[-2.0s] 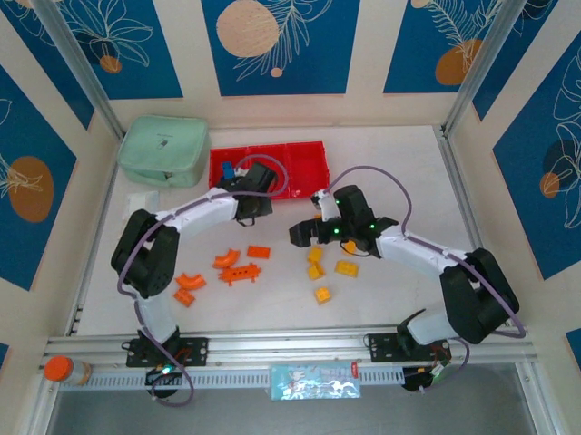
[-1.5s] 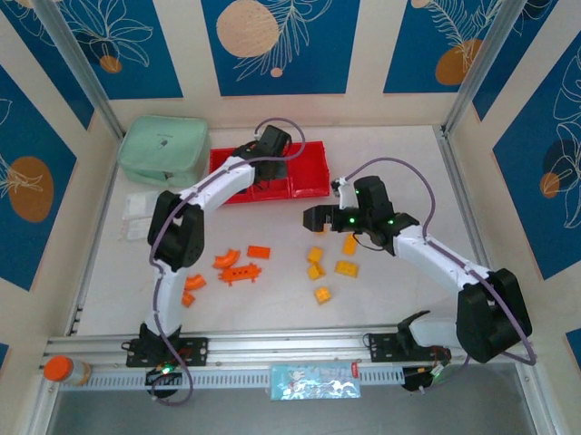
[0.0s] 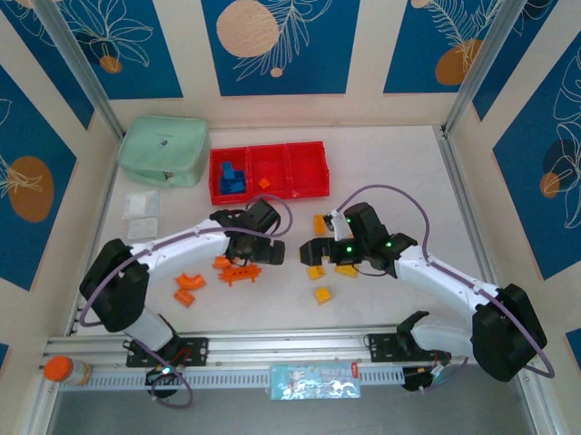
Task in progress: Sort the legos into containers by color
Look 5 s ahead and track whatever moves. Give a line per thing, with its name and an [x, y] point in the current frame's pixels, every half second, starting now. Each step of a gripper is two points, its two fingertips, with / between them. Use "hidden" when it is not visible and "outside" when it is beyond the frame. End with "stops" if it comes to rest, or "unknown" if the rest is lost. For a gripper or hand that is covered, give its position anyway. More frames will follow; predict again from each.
robot's left gripper: [243, 253]/[275, 257] [244, 254]/[275, 259] [250, 253]/[273, 256] [253, 249]/[272, 251] [259, 197]/[278, 198] [260, 168]/[278, 169] [258, 164]/[280, 167] [246, 170]/[270, 170] [221, 228]/[250, 226] [212, 257]/[244, 251] [212, 264]/[243, 258]
robot's right gripper: [301, 256]/[324, 255] [301, 256]/[324, 254] [301, 256]/[324, 255] [304, 252]/[327, 252] [317, 227]/[339, 231] [317, 222]/[340, 227] [317, 217]/[339, 221] [312, 226]/[334, 228] [287, 254]/[308, 248] [278, 262]/[298, 253] [278, 261]/[299, 252]

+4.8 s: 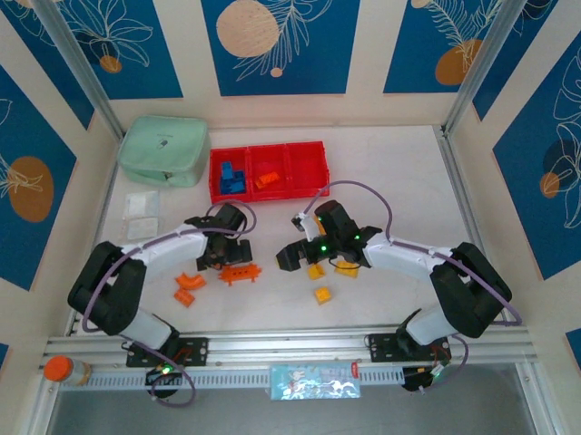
curved orange lego: [227, 259] [227, 259] [227, 259] [229, 250] [231, 240] hidden hidden [271, 186] stops
robot's left gripper: [212, 263]/[243, 257] [213, 262]/[242, 257] [216, 259]/[240, 256] [218, 255]/[240, 252] [239, 203]/[262, 201] [257, 166]/[278, 164] [257, 163]/[282, 160] [241, 191]/[267, 189] [221, 260]/[254, 258] [223, 268]/[255, 270] [224, 269]/[257, 271]
robot's right gripper: [278, 261]/[298, 252] [279, 262]/[299, 253] [278, 261]/[299, 252] [279, 259]/[299, 251] [296, 229]/[319, 225] [310, 218]/[334, 217] [307, 220]/[330, 218] [292, 239]/[315, 232] [286, 271]/[308, 260] stops

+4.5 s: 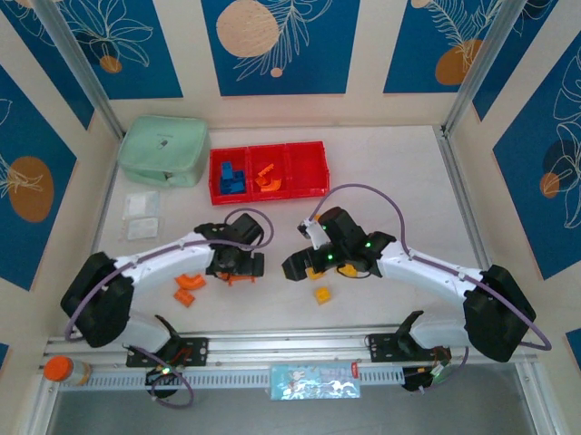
orange lego chassis with pegs: [240, 274] [240, 273] [241, 272] [241, 271] [241, 273] [241, 275] [243, 279] [250, 275] [258, 238] [263, 172] [271, 170]
robot's left gripper: [222, 268]/[255, 269] [224, 269]/[256, 271] [226, 267]/[258, 269] [226, 264]/[257, 264] [229, 261]/[260, 267] [239, 262]/[266, 276] [241, 278]/[262, 287] [248, 282]/[257, 286] [258, 228]/[267, 230] [259, 168]/[268, 168] [258, 159]/[276, 159]
robot's right gripper: [286, 269]/[308, 259] [287, 268]/[310, 258] [287, 267]/[310, 257] [288, 267]/[311, 257] [290, 266]/[313, 256] [294, 265]/[317, 254] [295, 263]/[319, 253] [296, 263]/[319, 253] [305, 239]/[329, 235] [307, 221]/[332, 220] [305, 213]/[328, 212]

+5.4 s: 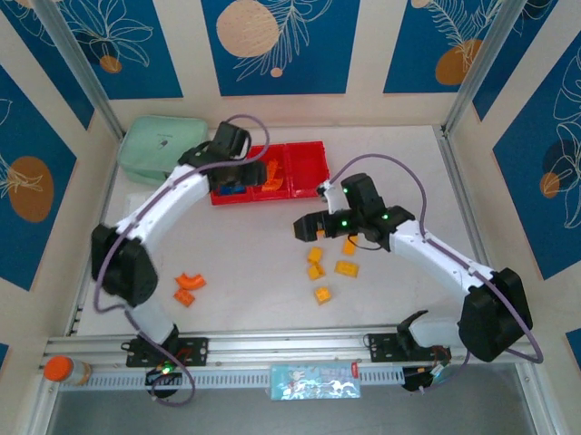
curved orange lego: [191, 282] [191, 282] [191, 282] [191, 282] [192, 281] [199, 267] [226, 221] [259, 178] [269, 174] stops
robot's left gripper: [239, 176]/[260, 175] [196, 244]/[222, 238] [179, 272]/[200, 263] [180, 274]/[193, 268] [186, 272]/[190, 270] [189, 269]/[190, 268] [224, 208]/[224, 208] [264, 156]/[264, 156] [264, 151]/[274, 152] [231, 189]/[248, 190] [184, 267]/[216, 262]
robot's right gripper: [295, 230]/[318, 224] [277, 267]/[297, 256] [269, 278]/[290, 267] [267, 277]/[288, 265] [267, 277]/[288, 266] [265, 272]/[287, 261] [292, 230]/[315, 226] [312, 213]/[336, 215] [314, 212]/[338, 214] [287, 243]/[308, 234] [264, 279]/[280, 262]

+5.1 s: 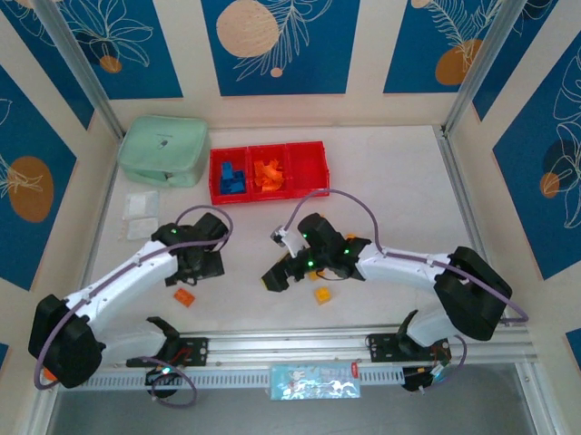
short orange lego brick: [184, 297] [184, 297] hidden hidden hidden hidden hidden hidden [264, 160] stops
robot's left gripper: [179, 276]/[211, 269] [173, 302]/[202, 289] [191, 296]/[204, 289] [202, 281]/[210, 278] [244, 204]/[253, 203] [262, 157]/[271, 158] [257, 157]/[276, 158] [255, 197]/[285, 202] [250, 235]/[279, 237] stops
robot's right gripper: [263, 279]/[280, 262] [262, 277]/[279, 260] [266, 272]/[285, 256] [278, 258]/[298, 244] [311, 229]/[336, 224] [324, 213]/[350, 213] [321, 203]/[348, 203] [316, 225]/[345, 222] [308, 230]/[335, 228] [313, 226]/[329, 225] [317, 224]/[326, 222]

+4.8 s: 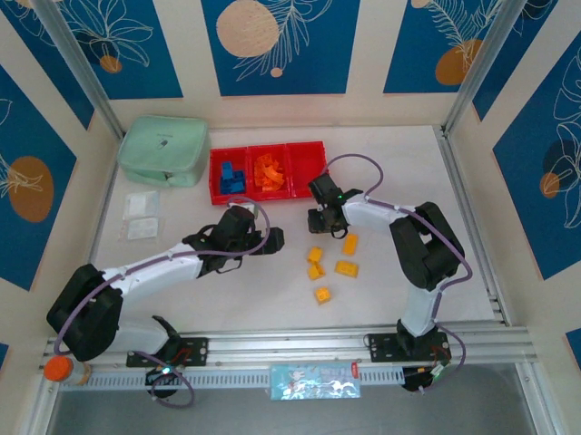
rectangular yellow lego: [350, 244] [350, 244] [350, 244] [350, 244] [350, 244] [350, 244] [350, 244] [350, 244] [341, 220] [321, 185] [309, 168]
robot's left gripper: [250, 238]/[278, 237] [252, 230]/[281, 228] [253, 211]/[281, 206] [253, 210]/[281, 206] [252, 219]/[280, 216] [266, 236]/[293, 233] [273, 239]/[300, 237] [273, 239]/[300, 237] [273, 228]/[301, 227] [252, 210]/[281, 207] [238, 204]/[266, 199]
robot's right gripper: [317, 226]/[327, 225] [312, 197]/[321, 195] [306, 168]/[314, 168] [302, 166]/[315, 165] [307, 186]/[321, 184] [333, 229]/[354, 230] [342, 238]/[362, 241] [347, 242]/[358, 243] [339, 223]/[348, 222] [314, 176]/[322, 175] [304, 161]/[312, 160]

